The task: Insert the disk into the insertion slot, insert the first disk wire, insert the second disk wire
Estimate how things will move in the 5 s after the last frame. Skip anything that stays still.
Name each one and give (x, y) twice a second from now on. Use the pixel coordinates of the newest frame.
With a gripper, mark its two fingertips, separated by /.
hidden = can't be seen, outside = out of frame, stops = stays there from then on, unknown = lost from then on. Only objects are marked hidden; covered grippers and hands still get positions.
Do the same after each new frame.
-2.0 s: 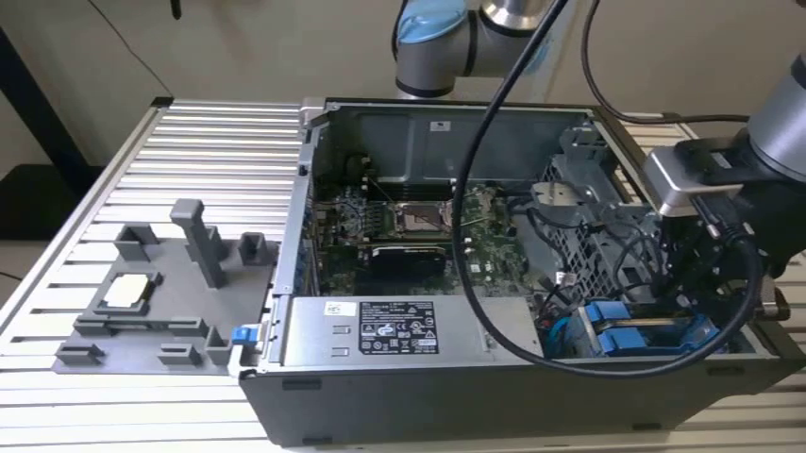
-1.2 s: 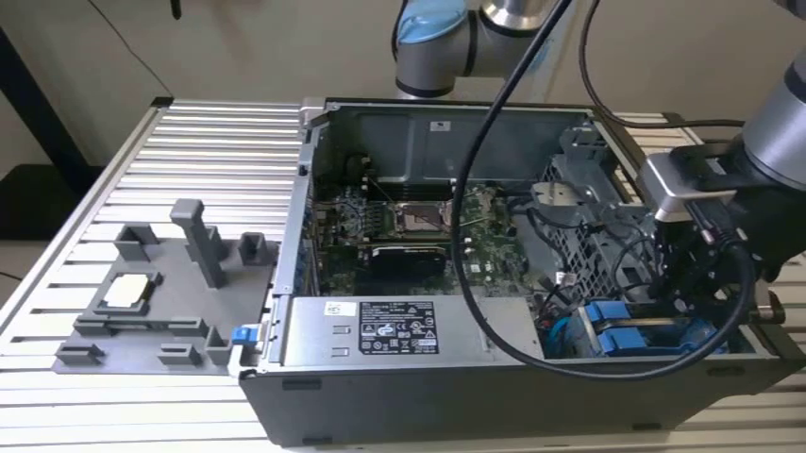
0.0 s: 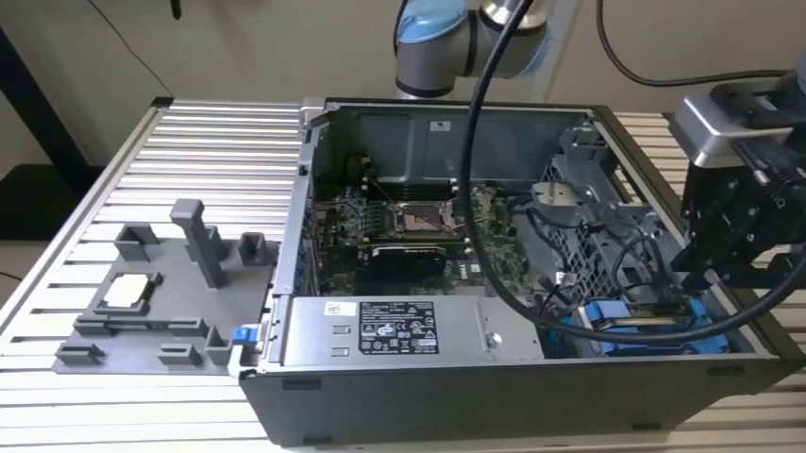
gripper: (686, 266)/(696, 282) (690, 261)/(700, 278) (686, 256)/(696, 272) (678, 247)/(688, 263) (668, 235)/(677, 250) (657, 221)/(665, 234) (651, 215)/(659, 228) (640, 214)/(648, 228) (631, 213)/(638, 227) stops

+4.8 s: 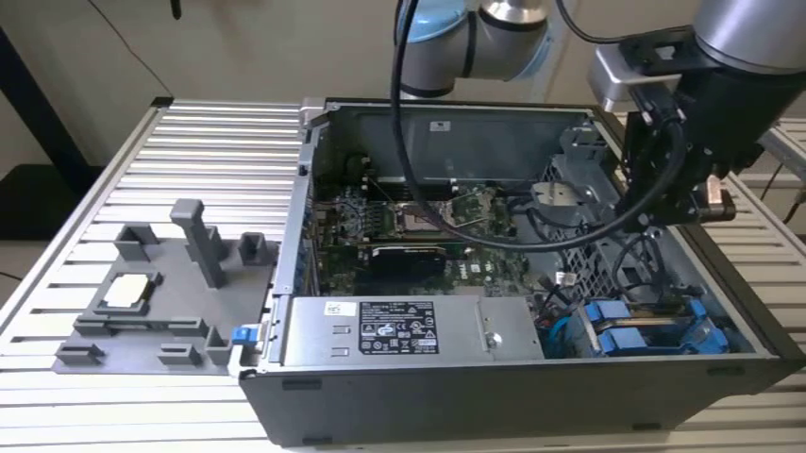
gripper: (627, 213)/(634, 226) (625, 213)/(632, 227) (616, 213)/(622, 227) (607, 212)/(613, 226) (603, 212)/(609, 227) (601, 214)/(608, 228) (598, 217)/(606, 231) (593, 218)/(601, 232) stops

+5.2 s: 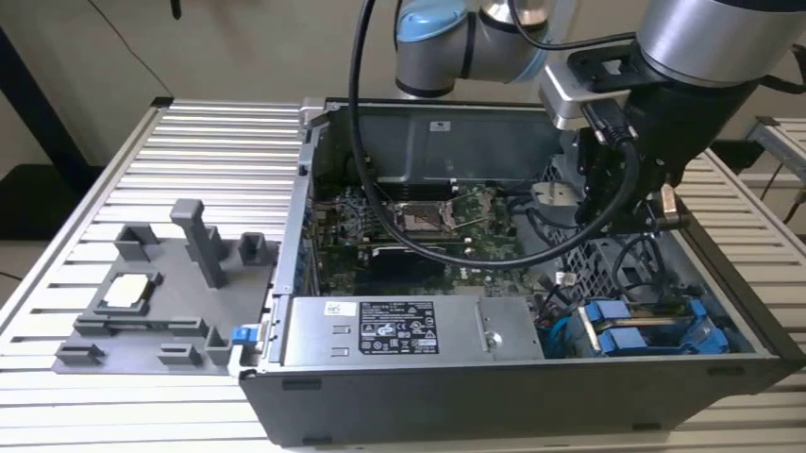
long black disk wire: (582, 228) (582, 229) (582, 229) (582, 229) (582, 230) (584, 235) (589, 242) (594, 247) (599, 247) (604, 248) (605, 249)
gripper: (587, 219)/(595, 233) (589, 223)/(592, 229) (589, 224)/(592, 229) (589, 224)/(592, 229) (590, 224)/(593, 229) (596, 234)/(599, 239) (603, 246)/(606, 251) (608, 255)/(611, 260) (613, 264)/(616, 269) (625, 268)/(628, 274) (634, 275)/(637, 280)

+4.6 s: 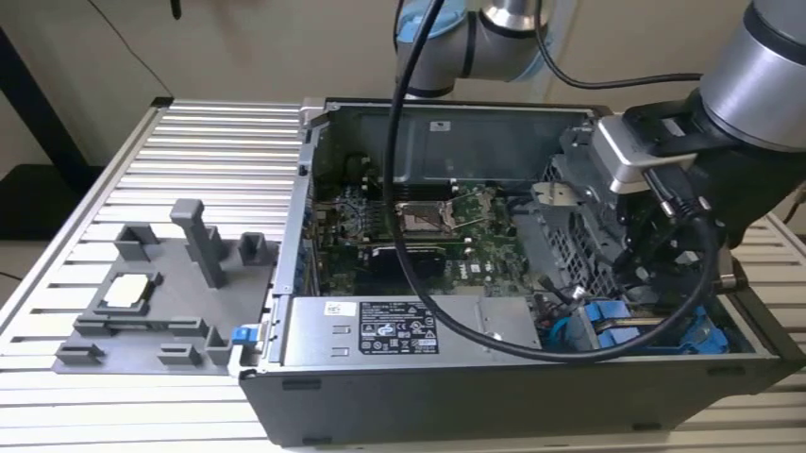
gripper: (627, 270)/(631, 275) (635, 277)/(638, 282) (636, 284)/(640, 289) (639, 284)/(642, 290) (642, 286)/(646, 291) (643, 287)/(646, 293) (642, 289)/(645, 294) (644, 289)/(648, 295) stops

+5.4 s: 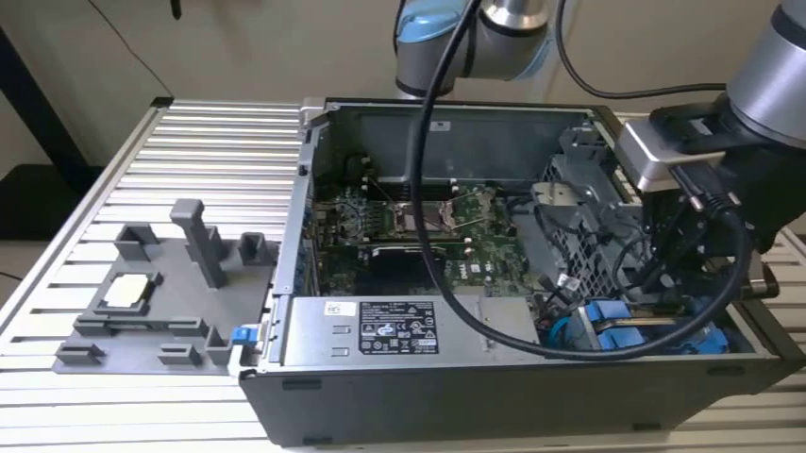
gripper: (652, 279)/(656, 284) (657, 268)/(660, 274) (647, 255)/(649, 261) (644, 243)/(647, 249) (644, 241)/(647, 246) (640, 239)/(643, 245) (632, 235)/(635, 240) (623, 232)/(627, 240) (613, 223)/(625, 247) (601, 218)/(617, 247) (592, 214)/(607, 242)

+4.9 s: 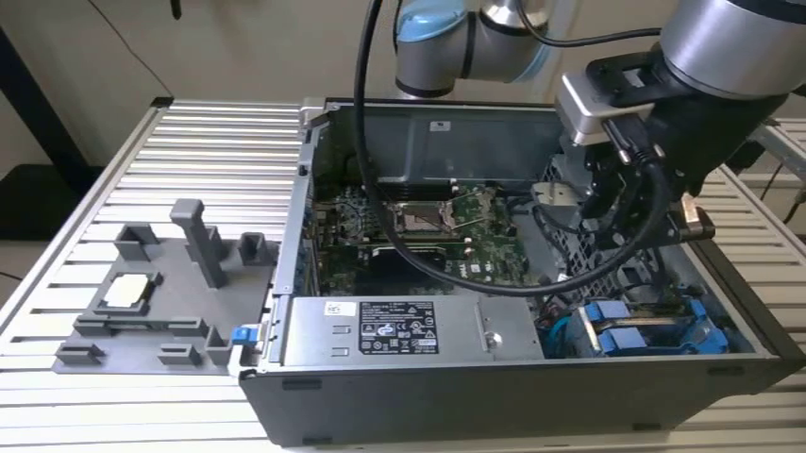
long black disk wire: (586, 232) (586, 232) (585, 231) (584, 229) (584, 229) (589, 232) (597, 236) (602, 239) (606, 242) (608, 244) (610, 246)
gripper: (593, 214)/(608, 242) (591, 216)/(605, 243) (594, 223)/(602, 237) (597, 227)/(600, 233) (597, 227)/(600, 233) (601, 231)/(604, 236) (612, 242)/(615, 248) (625, 253)/(628, 259) (635, 264)/(638, 270) (647, 273)/(650, 279) (662, 278)/(666, 284)

